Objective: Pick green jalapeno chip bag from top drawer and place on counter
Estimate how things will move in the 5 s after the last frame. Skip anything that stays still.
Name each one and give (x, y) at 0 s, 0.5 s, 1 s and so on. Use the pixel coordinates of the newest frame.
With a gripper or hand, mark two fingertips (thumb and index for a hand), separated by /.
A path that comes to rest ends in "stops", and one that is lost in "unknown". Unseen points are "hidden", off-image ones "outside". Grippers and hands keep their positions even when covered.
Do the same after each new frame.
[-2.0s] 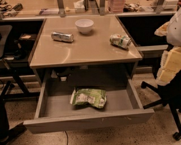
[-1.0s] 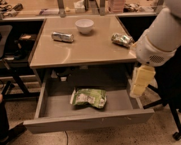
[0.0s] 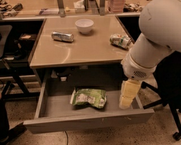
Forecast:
robot gripper: (124, 107)/(122, 63) (108, 108)/(110, 71) (97, 108)/(100, 75) (90, 107)/(93, 77) (86, 106)/(90, 79) (84, 105)/(89, 81) (84, 106)/(89, 83) (86, 107)/(90, 85) (88, 110)/(92, 88) (88, 111)/(92, 89) (88, 113)/(91, 91)
human hand: outside (5, 89)/(4, 90) (7, 86)/(7, 88) (11, 86)/(12, 87) (16, 86)/(16, 87) (23, 86)/(22, 88) (26, 88)/(25, 89) outside (8, 85)/(8, 88) (10, 87)/(9, 89) (12, 89)/(10, 89)

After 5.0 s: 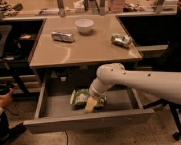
green jalapeno chip bag: (89, 98) (89, 98) (89, 99) (90, 98) (90, 94) (91, 84) (92, 72) (92, 62) (92, 51) (92, 42) (91, 41)
robot gripper: (88, 113)/(91, 91) (86, 109)/(89, 92) (88, 103)/(89, 98) (88, 101)/(89, 98) (88, 96)/(89, 93) (89, 86)/(89, 83) (88, 74)/(89, 71) (88, 63)/(89, 60) (88, 52)/(89, 49) (88, 44)/(89, 41) (87, 43)/(88, 40)
human hand: (12, 89)/(10, 89) (8, 91)/(8, 92) outside outside outside outside outside outside outside outside outside

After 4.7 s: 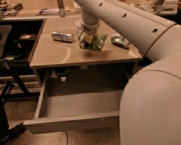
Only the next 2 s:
green jalapeno chip bag: (92, 41) (91, 41) (91, 42) (92, 44) (92, 45)
robot gripper: (88, 43)/(89, 40) (87, 43)/(88, 40) (86, 45)/(87, 39) (85, 49)/(87, 37) (83, 52)/(87, 36)

